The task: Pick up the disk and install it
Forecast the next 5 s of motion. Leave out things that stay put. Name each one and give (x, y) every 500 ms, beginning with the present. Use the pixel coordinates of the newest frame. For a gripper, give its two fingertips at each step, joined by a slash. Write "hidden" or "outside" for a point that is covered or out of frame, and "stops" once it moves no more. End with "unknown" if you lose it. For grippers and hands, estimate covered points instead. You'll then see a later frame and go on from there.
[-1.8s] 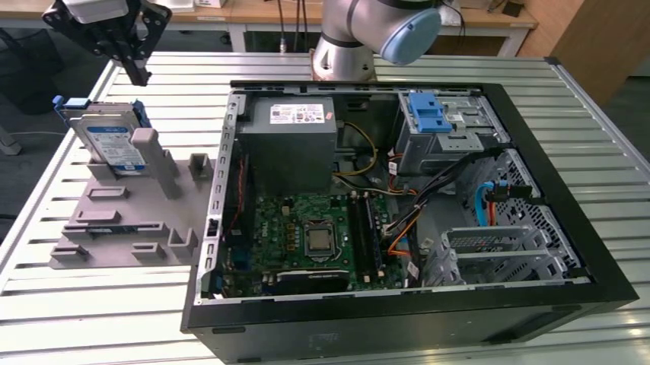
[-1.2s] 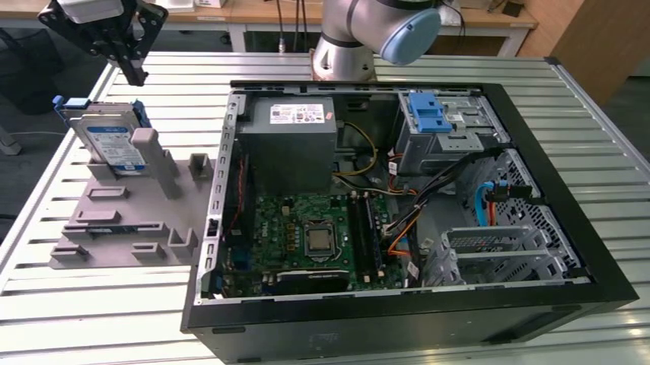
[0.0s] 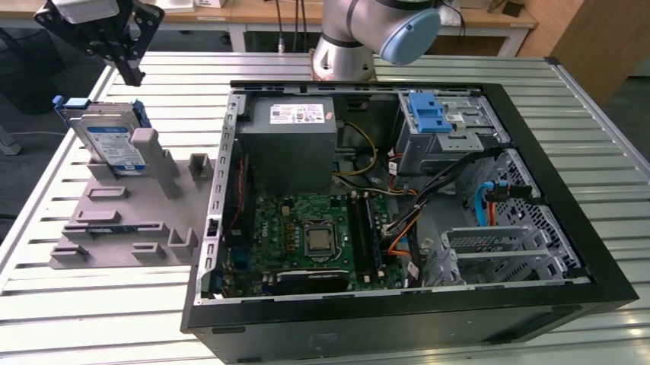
gripper: (139, 83)/(139, 83) (137, 84)/(136, 84) (136, 84)/(136, 84) (136, 84)/(135, 84) (135, 84)/(134, 84) (133, 84)/(132, 84) (130, 84)/(130, 84) (128, 84)/(127, 84) (128, 85)/(127, 85) (125, 85)/(124, 85) (120, 85)/(119, 85)

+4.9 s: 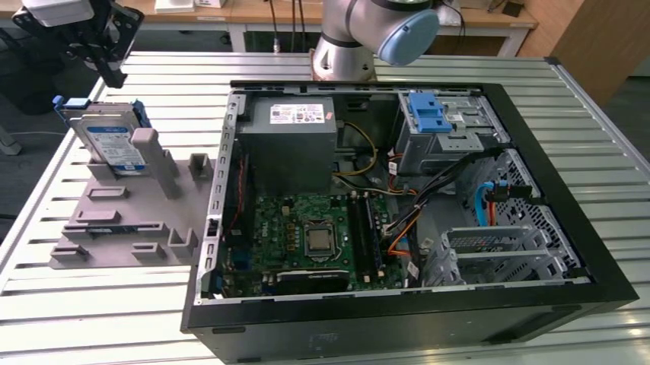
gripper: (121, 85)/(120, 85) (117, 86)/(116, 86) (113, 86)/(112, 86) (110, 86)/(110, 86) (107, 86)/(106, 86) (103, 86)/(102, 86) (100, 86)/(99, 86) (97, 85)/(96, 85) (94, 85)/(93, 85) stops

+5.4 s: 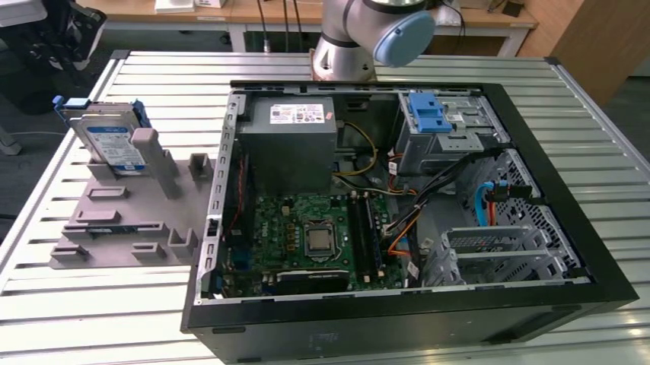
gripper: (88, 84)/(87, 84) (86, 85)/(85, 85) (84, 84)/(83, 84) (82, 85)/(81, 85) (78, 86)/(78, 86) (74, 87)/(73, 87) stops

